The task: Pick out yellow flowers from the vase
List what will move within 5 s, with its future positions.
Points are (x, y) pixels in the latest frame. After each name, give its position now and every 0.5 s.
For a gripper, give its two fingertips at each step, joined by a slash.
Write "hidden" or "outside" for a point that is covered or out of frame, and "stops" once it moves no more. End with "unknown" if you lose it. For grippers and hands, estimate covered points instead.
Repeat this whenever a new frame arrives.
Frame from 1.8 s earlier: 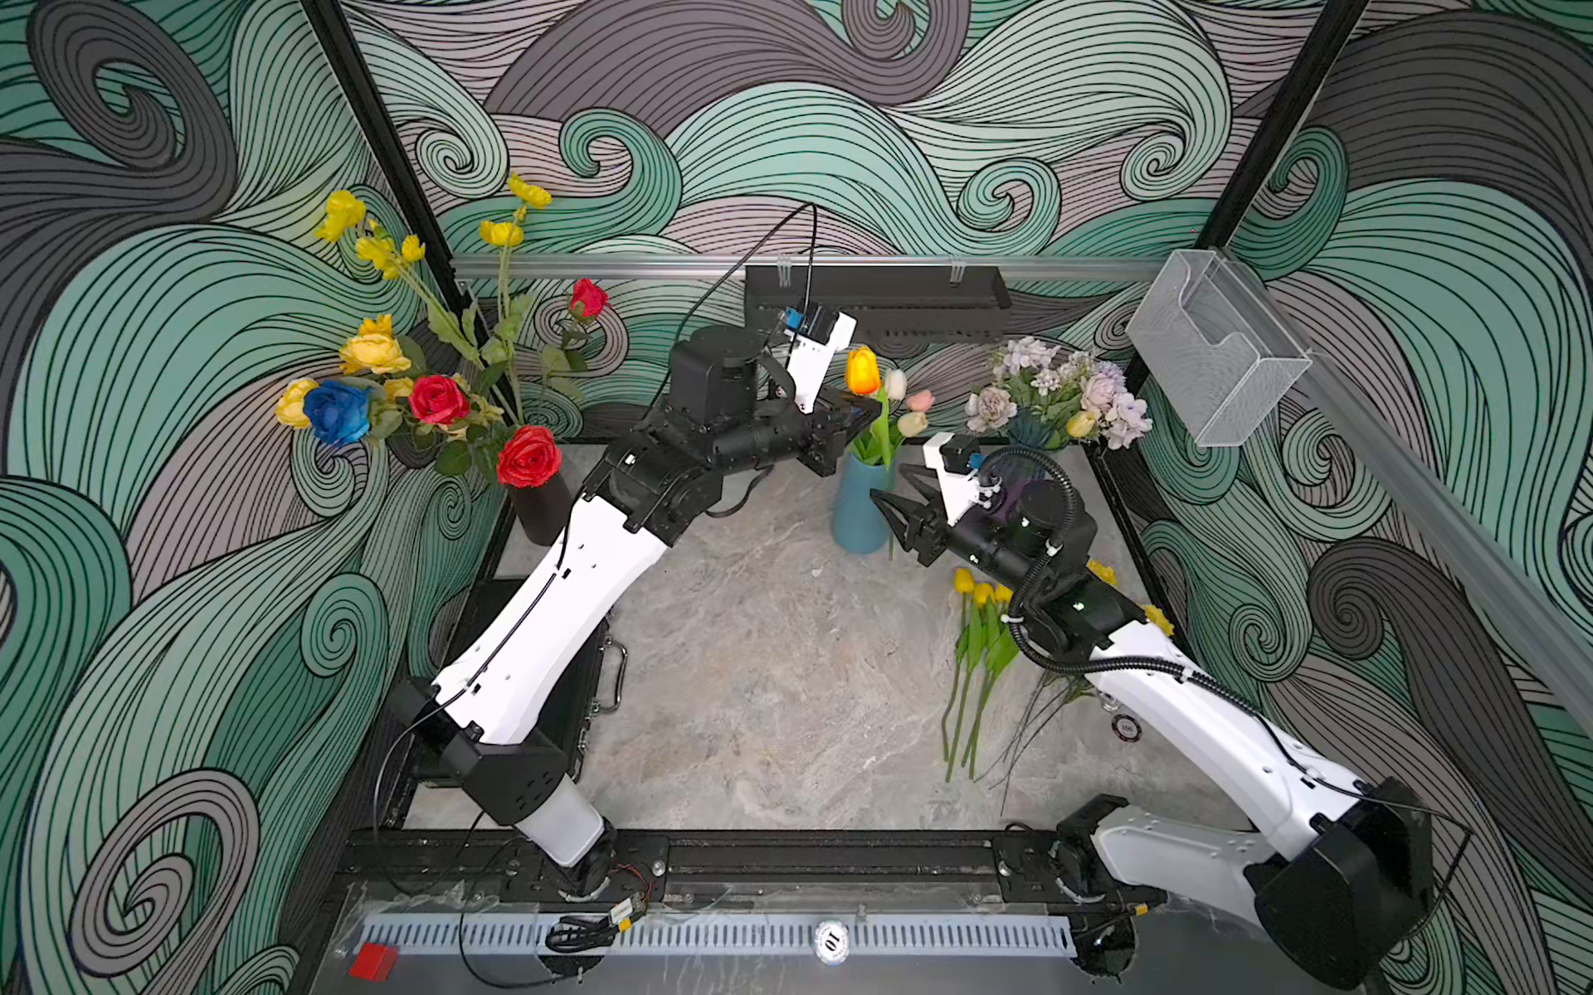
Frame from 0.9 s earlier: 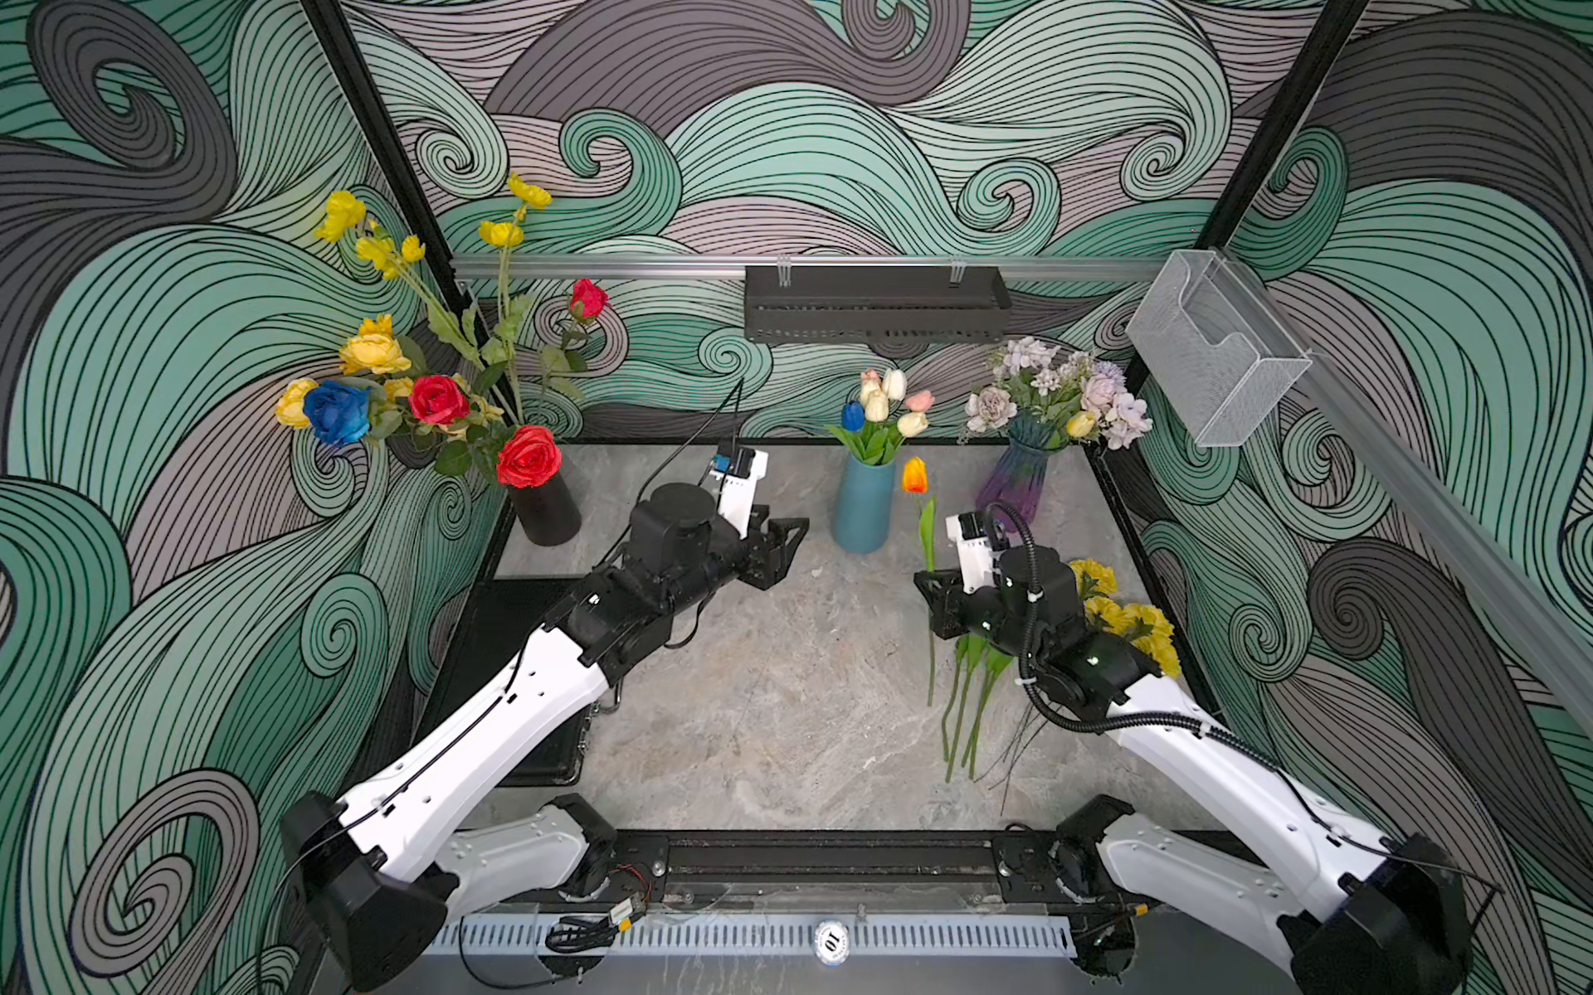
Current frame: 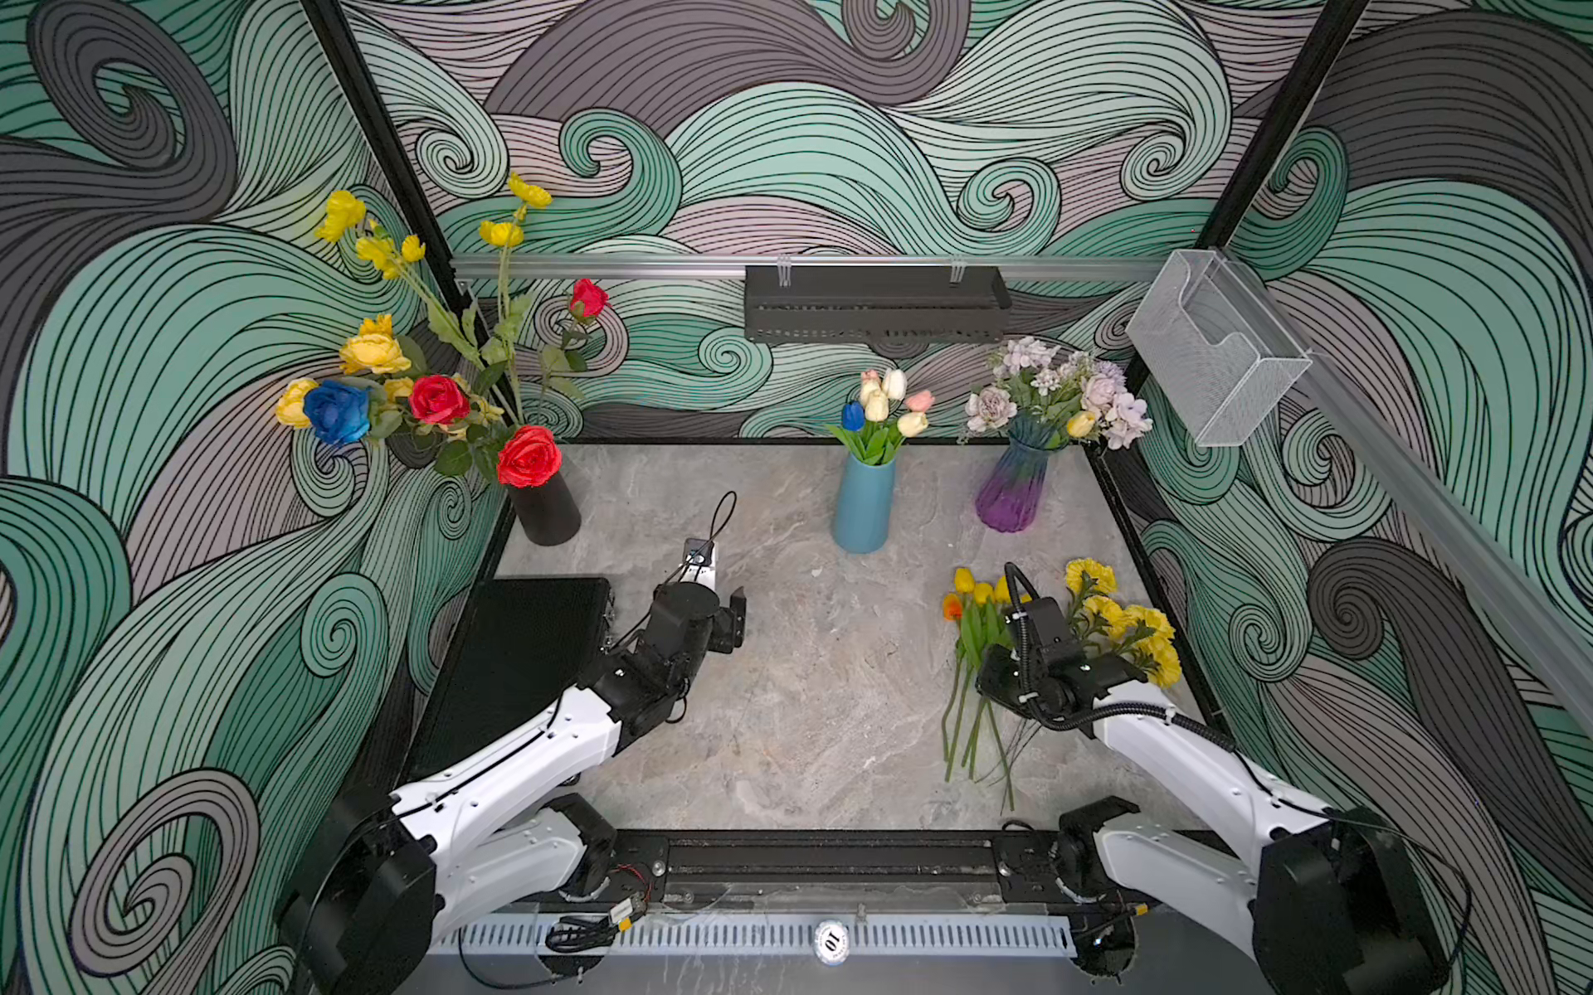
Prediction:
blue vase of tulips: (864, 500) (864, 500) (864, 500) (863, 500) (863, 500) (893, 497) (921, 495) stops
robot's left gripper: (689, 583)/(737, 591) (674, 581)/(726, 586) (667, 581)/(720, 585) (667, 580)/(720, 585) (666, 581)/(719, 585) (667, 581)/(719, 586) (666, 581)/(718, 586) (666, 582)/(718, 586) (593, 552)/(652, 538) (546, 507)/(602, 492) (513, 497)/(569, 479)
robot's right gripper: (980, 677)/(999, 688) (931, 572)/(966, 575) (847, 502)/(895, 487) (843, 475)/(893, 459) (848, 472)/(890, 458) (886, 462)/(930, 452) (921, 461)/(966, 455) (921, 468)/(977, 464) (930, 511)/(985, 512) (915, 521)/(968, 516) (916, 532)/(969, 526)

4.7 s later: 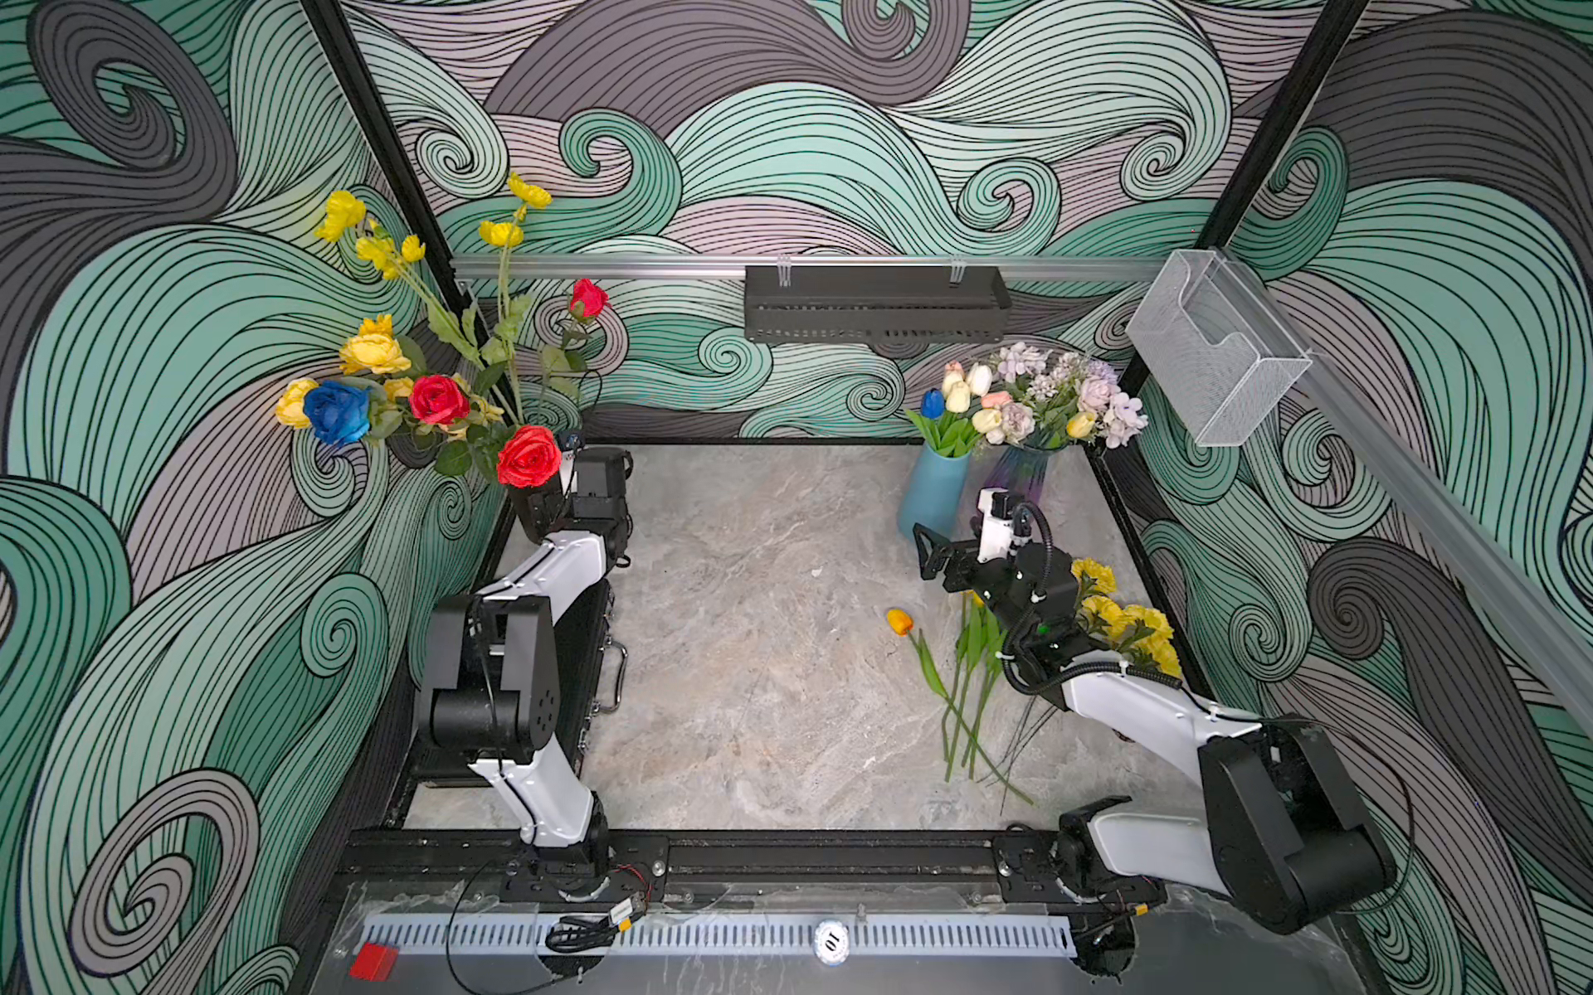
black vase of roses: (543, 502) (536, 498) (530, 493) (533, 492) (543, 488) (546, 488) (548, 488) (552, 488) (563, 488) (617, 499) (684, 517)
yellow poppy stem with three blooms: (438, 333) (435, 332) (431, 328) (432, 327) (436, 323) (437, 323) (438, 323) (438, 323) (446, 327) (528, 336) (629, 345)
yellow poppy stem with two blooms: (513, 328) (507, 327) (493, 323) (493, 322) (495, 318) (495, 317) (495, 316) (495, 316) (505, 318) (591, 330) (691, 348)
robot's left gripper: (534, 501)/(589, 487) (498, 504)/(553, 481) (495, 496)/(549, 471) (503, 486)/(552, 468) (518, 475)/(555, 465) (518, 480)/(567, 468) (498, 444)/(551, 432) (508, 445)/(554, 436) (524, 442)/(568, 436) (587, 457)/(630, 459) (660, 476)/(702, 485)

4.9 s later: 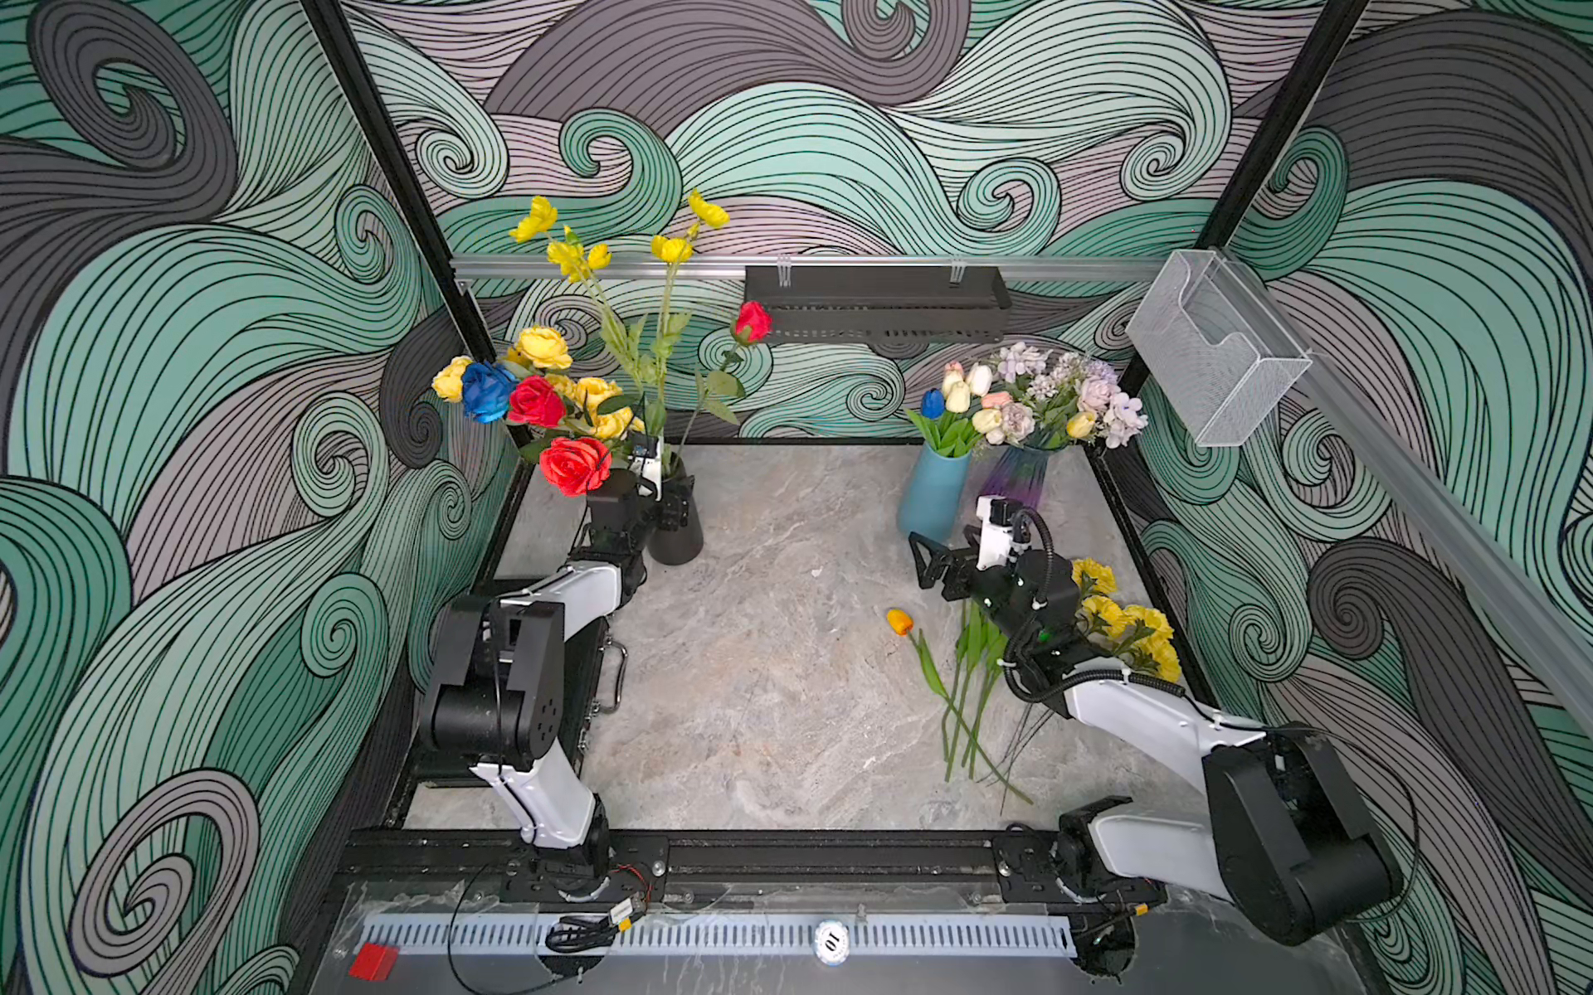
black vase of roses: (672, 515) (732, 525) (751, 524) (770, 523) stops
yellow poppy stem with three blooms: (610, 343) (704, 351) (735, 351) (765, 351) (774, 351) stops
yellow poppy stem with two blooms: (672, 346) (764, 358) (790, 358) (817, 358) (824, 356) stops
robot's left gripper: (648, 474)/(691, 481) (720, 482)/(759, 499) (775, 475)/(808, 499) (766, 489)/(809, 520) (759, 527)/(807, 559) (757, 564)/(808, 590) (838, 546)/(883, 575) (822, 427)/(867, 435) (792, 407)/(816, 406) (779, 414)/(799, 413) (783, 417)/(796, 416)
robot's right gripper: (912, 536)/(962, 530) (909, 539)/(959, 532) (910, 546)/(961, 536) (910, 552)/(961, 543) (908, 556)/(961, 546) (910, 555)/(962, 545) (918, 554)/(971, 545) (926, 561)/(980, 553) stops

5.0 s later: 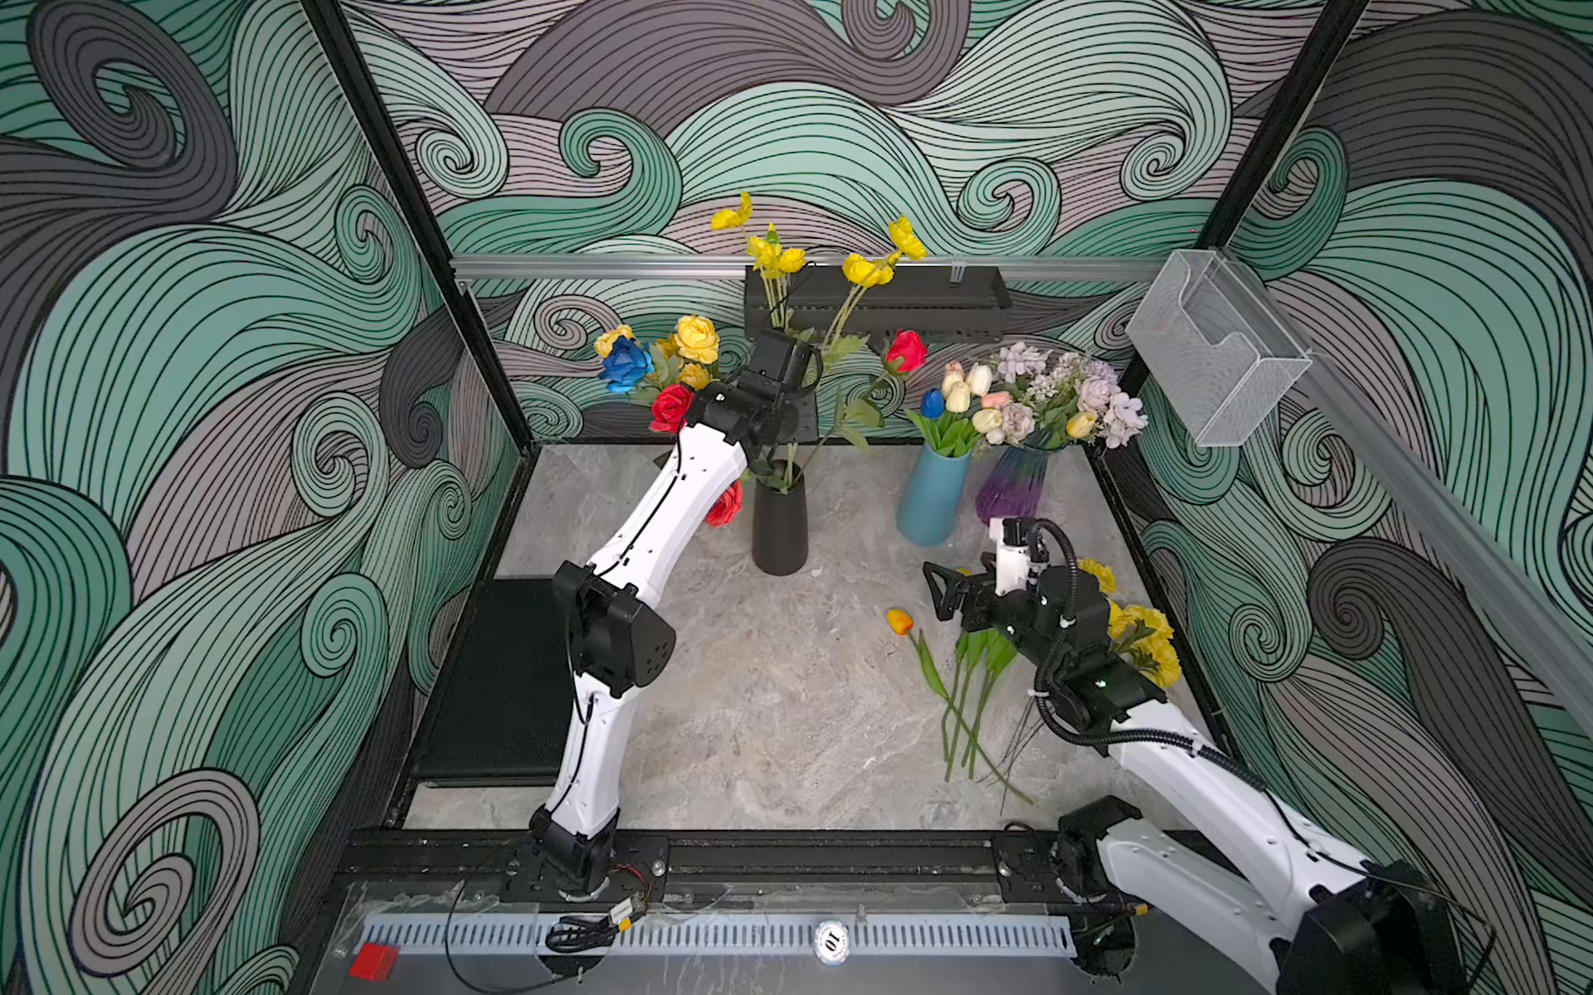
yellow poppy stem with three blooms: (779, 351) (779, 351) (771, 328) (761, 292) (743, 237) (716, 203) (792, 284) (851, 366) (874, 397) (843, 417) (765, 487)
robot's left gripper: (783, 417)/(796, 416) (785, 415)/(791, 414) (787, 413)/(789, 413) (781, 370)/(783, 370) (783, 333)/(784, 333) (770, 301)/(771, 301) (842, 404)/(843, 405) (894, 475)/(895, 475) (908, 482)/(909, 482) (827, 473)/(860, 493) (596, 457)/(659, 493)
robot's right gripper: (926, 566)/(979, 557) (926, 566)/(979, 557) (925, 566)/(978, 557) (925, 565)/(977, 556) (926, 550)/(978, 540) (929, 529)/(979, 508) (912, 528)/(954, 489) (884, 537)/(911, 506) (886, 528)/(890, 523) (882, 536)/(884, 533) (798, 609)/(800, 606)

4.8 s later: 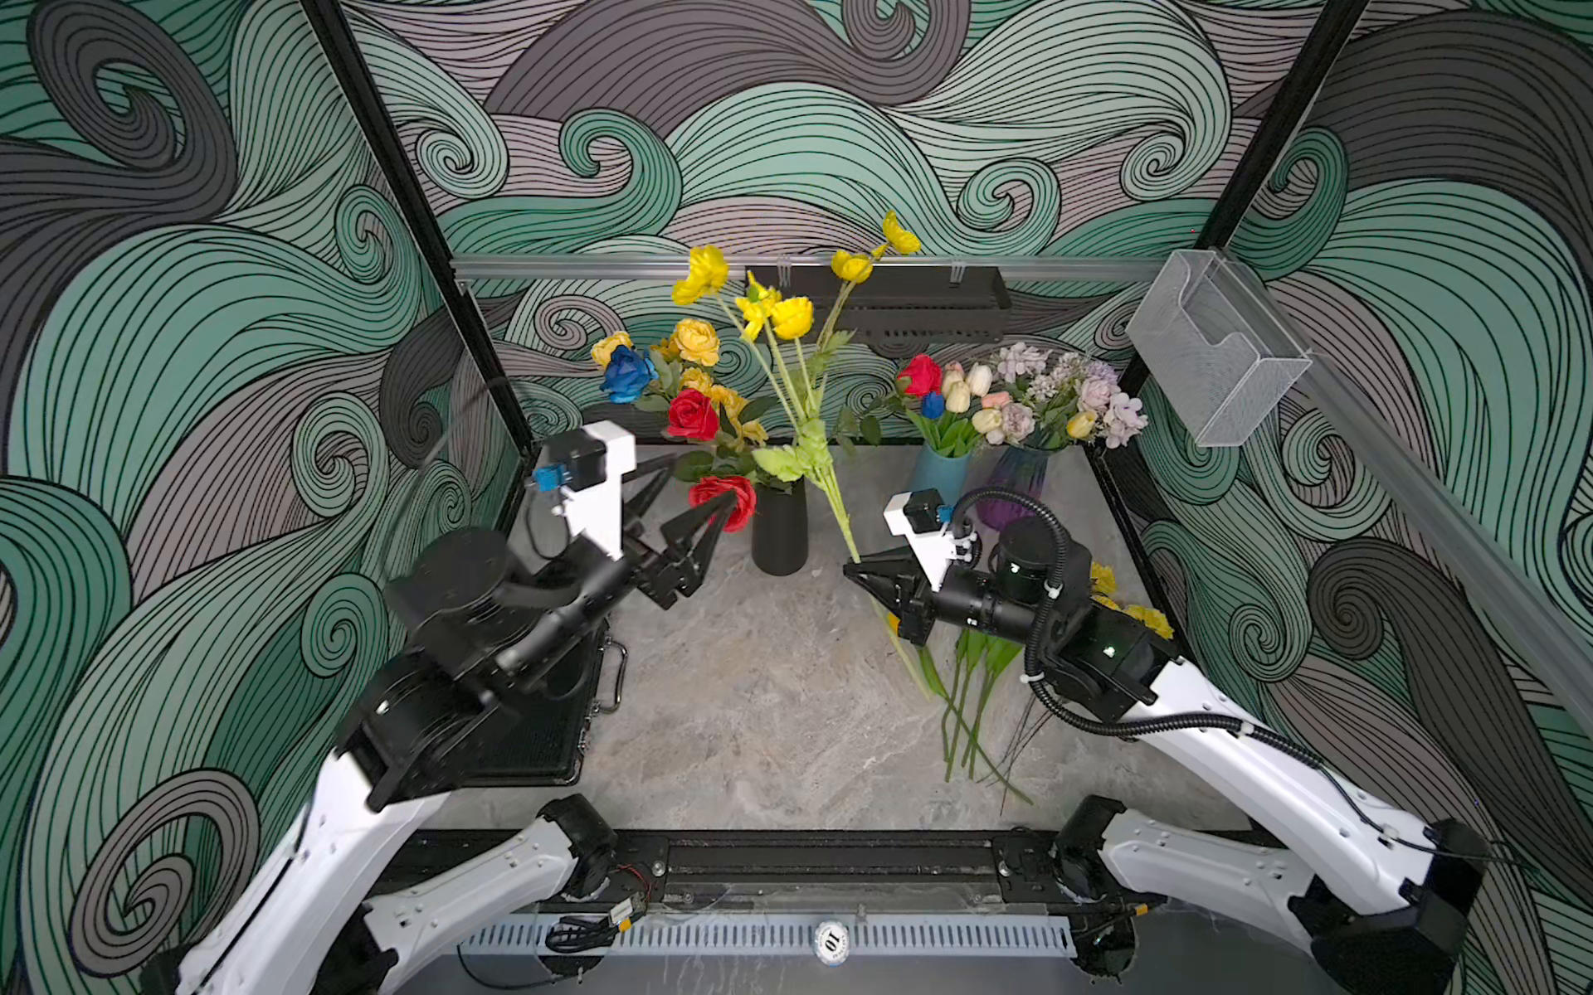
yellow poppy stem with three blooms: (804, 435) (721, 547) (724, 619) (742, 649) (754, 667) stops
robot's left gripper: (683, 459)/(735, 490) (609, 464)/(675, 500) (620, 464)/(688, 492) (637, 461)/(704, 486) (642, 460)/(709, 483) (711, 417)/(770, 437) (795, 410)/(840, 423) (769, 396)/(805, 400) (782, 413)/(812, 416) (793, 416)/(813, 418) (799, 421)/(814, 423)
robot's right gripper: (844, 570)/(846, 567) (769, 643)/(770, 640) (779, 683)/(781, 680) (800, 696)/(802, 693) (804, 702)/(813, 689) (823, 675)/(841, 646) (885, 617)/(919, 586) (894, 608)/(930, 581) stops

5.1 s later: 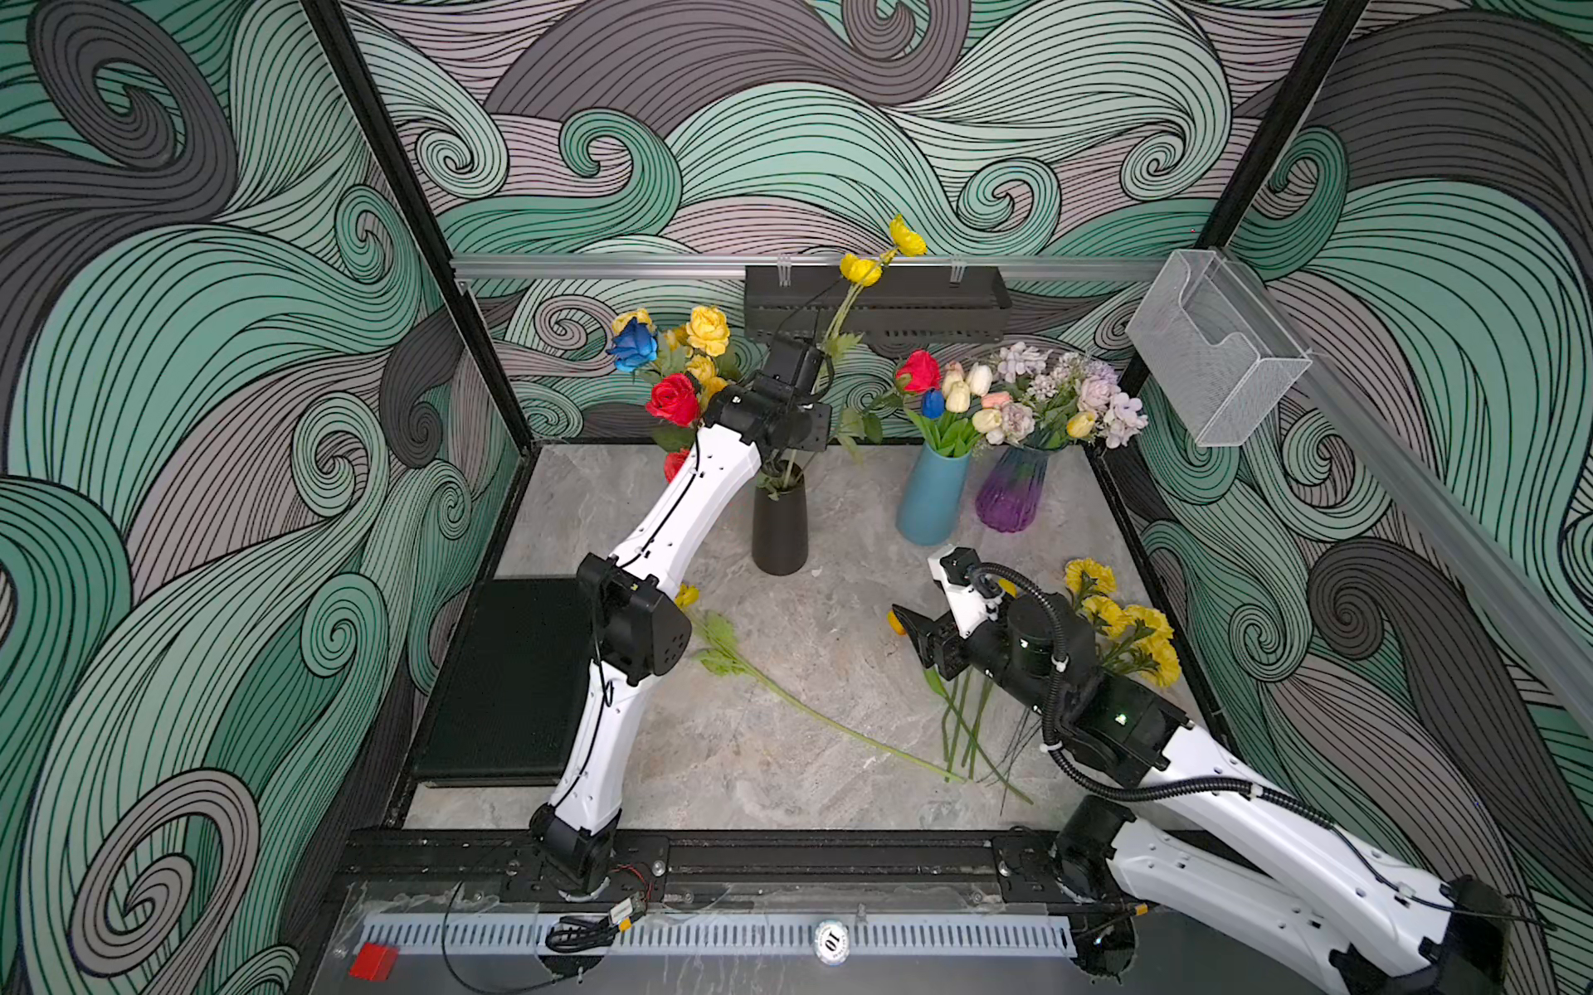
yellow poppy stem with two blooms: (831, 358) (831, 333) (831, 308) (831, 284) (793, 205) (782, 211) (835, 286) (903, 373) (917, 403) (906, 413) (861, 449)
robot's left gripper: (801, 423)/(812, 425) (804, 423)/(809, 424) (810, 403)/(814, 404) (813, 374)/(817, 375) (797, 327)/(801, 327) (803, 326)/(806, 327) (858, 421)/(860, 422) (904, 499)/(905, 500) (916, 519)/(918, 520) (902, 510)/(914, 521) (778, 484)/(823, 524)
robot's right gripper: (895, 607)/(933, 580) (895, 608)/(933, 580) (894, 608)/(932, 581) (892, 609)/(930, 582) (886, 602)/(923, 574) (884, 587)/(922, 557) (889, 571)/(926, 537) (883, 562)/(915, 533) (889, 551)/(897, 544) (891, 548)/(894, 545) (882, 564)/(885, 561)

